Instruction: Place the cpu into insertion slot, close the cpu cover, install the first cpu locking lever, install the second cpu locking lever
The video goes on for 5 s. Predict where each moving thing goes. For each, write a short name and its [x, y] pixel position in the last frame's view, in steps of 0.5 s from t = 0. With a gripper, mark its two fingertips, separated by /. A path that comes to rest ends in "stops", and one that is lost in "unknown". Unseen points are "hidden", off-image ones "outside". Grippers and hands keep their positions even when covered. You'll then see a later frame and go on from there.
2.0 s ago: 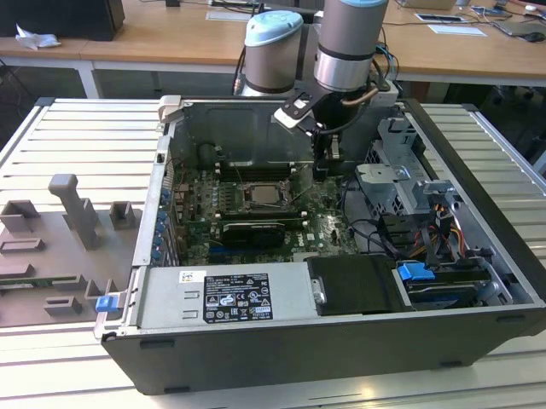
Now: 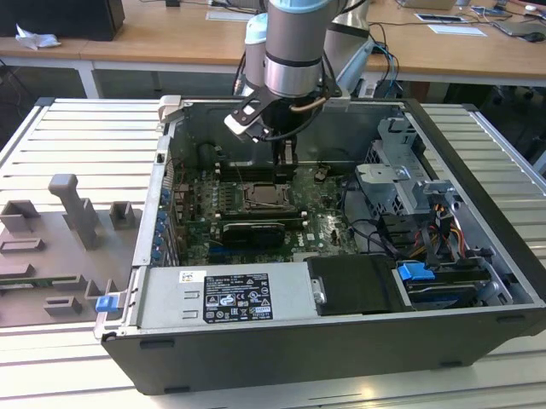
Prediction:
gripper: [279, 183]/[279, 183] [273, 184]/[273, 184] [270, 190]/[270, 189] [257, 193]/[257, 193] [255, 194]/[255, 194] [259, 192]/[259, 192] [263, 192]/[263, 192] [264, 191]/[264, 191] [264, 184]/[264, 183] [265, 172]/[265, 172] [265, 166]/[265, 166]

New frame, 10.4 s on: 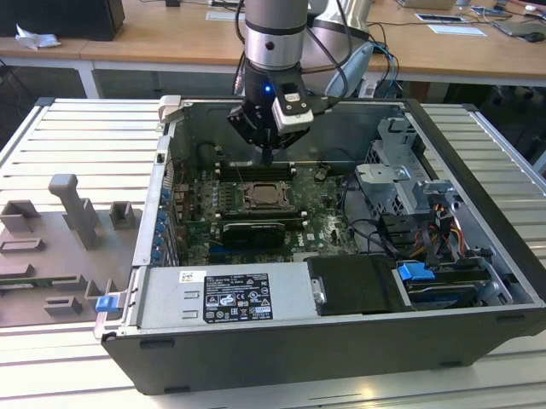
gripper: [267, 165]/[267, 165] [267, 165]/[267, 165] [267, 164]/[266, 164] [266, 165]/[266, 165] [262, 165]/[262, 165] [253, 165]/[253, 165] [253, 166]/[253, 166] [245, 166]/[245, 166] [231, 167]/[231, 167] [226, 167]/[226, 167] [226, 164]/[225, 164]

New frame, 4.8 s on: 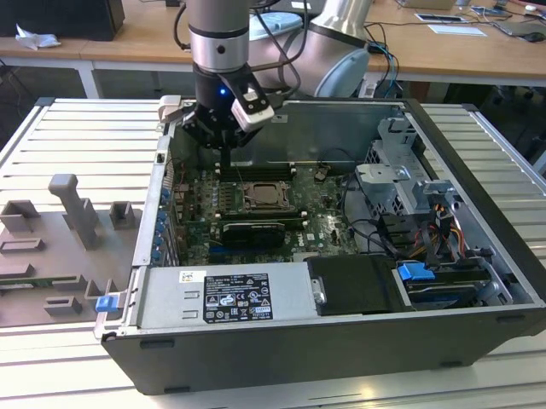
metal CPU locking lever: [239, 174] [239, 173] [240, 173] [243, 173] [247, 174] [252, 174] [256, 175] [260, 176] stops
gripper: [226, 165]/[226, 165] [226, 163]/[226, 163] [230, 163]/[229, 163] [232, 164]/[232, 164] [236, 164]/[236, 164] [240, 165]/[240, 165] [251, 167]/[251, 167] [257, 164]/[257, 164] [258, 167]/[258, 167] [262, 168]/[262, 168] [266, 171]/[265, 171]

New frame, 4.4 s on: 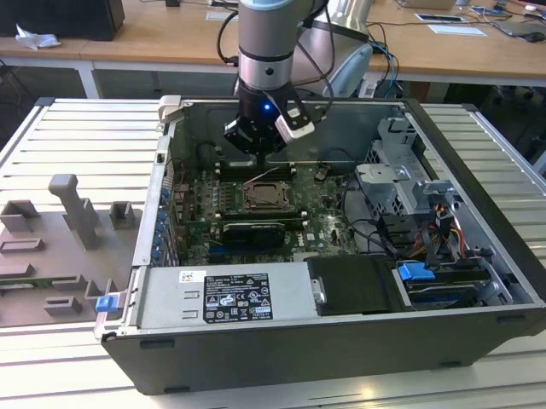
gripper: [261, 168]/[260, 168] [265, 171]/[265, 171] [266, 172]/[266, 172] [267, 172]/[267, 172] [270, 174]/[270, 174] [272, 177]/[272, 177] stops

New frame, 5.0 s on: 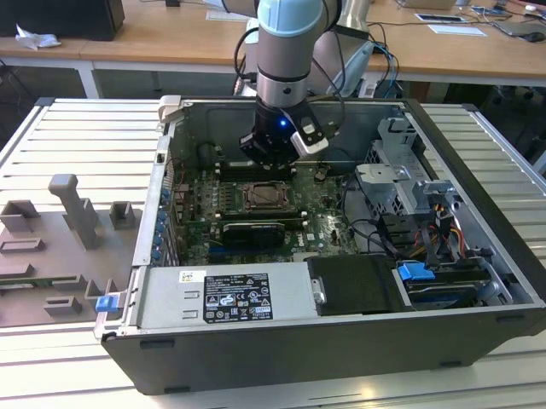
gripper: [273, 178]/[273, 178] [273, 180]/[273, 180] [273, 181]/[273, 181] [274, 181]/[273, 181] [274, 174]/[274, 174] [275, 174]/[274, 174] [275, 177]/[275, 177] [276, 180]/[275, 180] [276, 179]/[276, 179] [276, 184]/[275, 184] [277, 193]/[276, 193]

